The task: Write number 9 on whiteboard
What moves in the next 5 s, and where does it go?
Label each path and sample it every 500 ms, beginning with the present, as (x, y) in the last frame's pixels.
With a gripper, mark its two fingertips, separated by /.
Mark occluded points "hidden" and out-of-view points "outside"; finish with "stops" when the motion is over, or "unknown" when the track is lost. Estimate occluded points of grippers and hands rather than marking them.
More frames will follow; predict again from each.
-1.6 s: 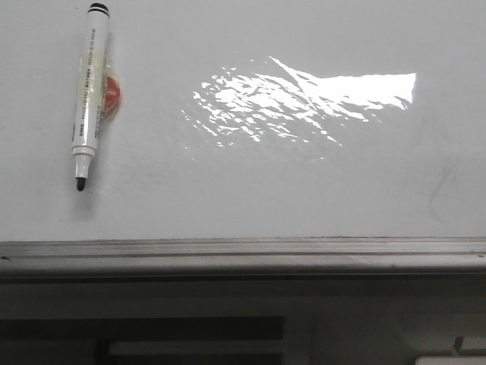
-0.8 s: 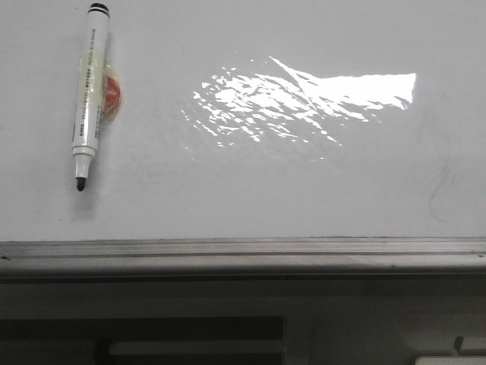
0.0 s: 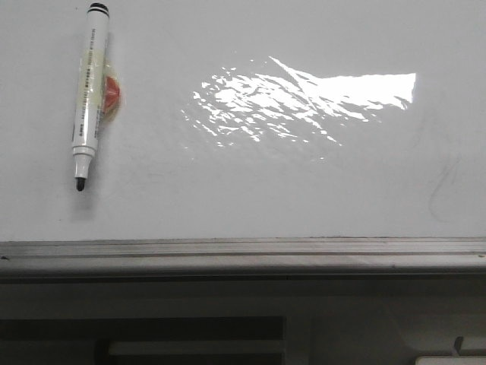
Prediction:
white marker with taped red magnet: (90, 95) (90, 95) (90, 95) (90, 95) (90, 95) (91, 95) (91, 95) (112, 98) (173, 101) (219, 99) (229, 76)
left gripper: outside outside outside outside outside outside outside (126, 141)/(111, 132) (175, 160)/(156, 138) (219, 165)/(193, 125) (199, 134)/(170, 96)
right gripper: outside outside outside outside outside outside outside outside outside (282, 52)/(324, 61) (271, 29)/(302, 37)

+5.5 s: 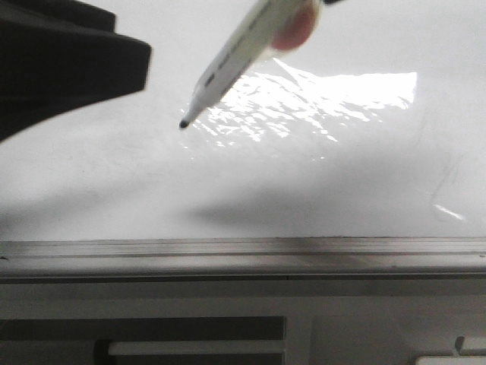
white marker with taped red magnet: (262, 27) (278, 0) (272, 26) (226, 56) (179, 85) (153, 92) (128, 92) (78, 118) (98, 130) (101, 131) (102, 132)
left gripper: (147, 67)/(114, 30) outside outside outside (179, 152)/(152, 105) (169, 148)/(141, 109) (144, 144)/(116, 108) (104, 153)/(82, 87) (123, 152)/(115, 100) (117, 100)/(76, 106) outside
right gripper: (300, 0)/(325, 0) outside (290, 0)/(311, 2) (239, 19)/(270, 25) (189, 38)/(229, 48) (161, 40)/(215, 53) (149, 34)/(220, 49) (147, 38)/(227, 54) (160, 40)/(234, 53) (200, 11)/(249, 16) outside

